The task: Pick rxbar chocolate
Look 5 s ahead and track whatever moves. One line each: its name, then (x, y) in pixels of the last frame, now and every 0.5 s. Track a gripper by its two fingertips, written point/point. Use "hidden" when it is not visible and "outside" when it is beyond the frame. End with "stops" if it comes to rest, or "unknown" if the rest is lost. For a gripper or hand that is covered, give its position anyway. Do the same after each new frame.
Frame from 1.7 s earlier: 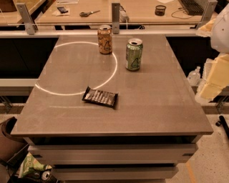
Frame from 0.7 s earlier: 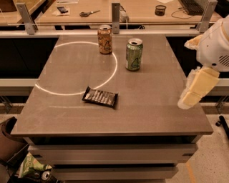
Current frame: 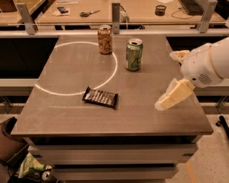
black RXBAR chocolate bar: (100, 98) (100, 98) (100, 98) (100, 98) (100, 98) (100, 98) (100, 98) (100, 98) (100, 98) (99, 99) (98, 102)
robot gripper: (157, 107)/(171, 54) (141, 107)/(155, 62) (131, 110)/(144, 67) (124, 113)/(138, 70) (115, 114)/(132, 70) (106, 114)/(126, 71) (100, 115)/(121, 73) (96, 116)/(117, 76) (92, 116)/(112, 81) (92, 112)/(106, 86) (92, 107)/(98, 93)

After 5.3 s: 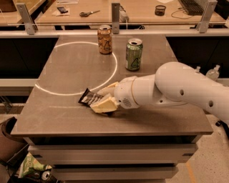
black RXBAR chocolate bar: (98, 102) (98, 102) (98, 102) (98, 102) (98, 102) (98, 102) (98, 102) (98, 102) (98, 102) (99, 84) (99, 71)
robot gripper: (92, 107)/(98, 93) (92, 107)/(98, 93) (92, 107)/(98, 93) (92, 107)/(98, 93) (92, 107)/(98, 93) (92, 106)/(98, 93) (92, 106)/(98, 93) (92, 106)/(98, 93) (92, 106)/(98, 93) (92, 89)/(99, 75) (93, 76)/(99, 61)

